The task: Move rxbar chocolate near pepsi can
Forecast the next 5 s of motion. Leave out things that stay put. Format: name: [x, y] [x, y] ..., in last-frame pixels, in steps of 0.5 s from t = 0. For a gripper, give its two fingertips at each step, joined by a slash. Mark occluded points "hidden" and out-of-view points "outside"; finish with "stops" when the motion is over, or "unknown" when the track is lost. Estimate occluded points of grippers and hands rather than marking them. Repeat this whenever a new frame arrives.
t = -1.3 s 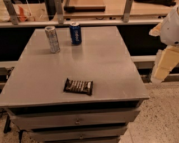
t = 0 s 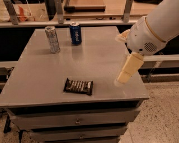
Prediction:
robot gripper with cream fingers: [117, 85]/[116, 39] [113, 87]/[112, 41] [100, 90]/[99, 45] [84, 95]/[83, 49] [72, 97]/[74, 53] [71, 99]/[74, 58] [75, 99]/[78, 60] [75, 95]/[76, 70] [75, 93]/[76, 77] [75, 91]/[76, 79] [77, 90]/[77, 78]

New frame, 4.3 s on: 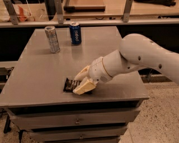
black rxbar chocolate bar: [78, 86] [80, 85] [83, 78] [84, 70] [83, 69] [86, 58] [88, 47] [91, 39] [92, 39] [93, 38] [93, 40]
robot gripper with cream fingers: [74, 92]/[75, 79] [76, 91]/[77, 78] [79, 83]/[79, 71] [80, 75]/[80, 63] [79, 74]/[79, 62] [81, 62]/[83, 52] [84, 50]/[86, 41] [86, 42]/[89, 35] [87, 41]/[90, 34] [89, 40]/[91, 34] [88, 43]/[92, 33]

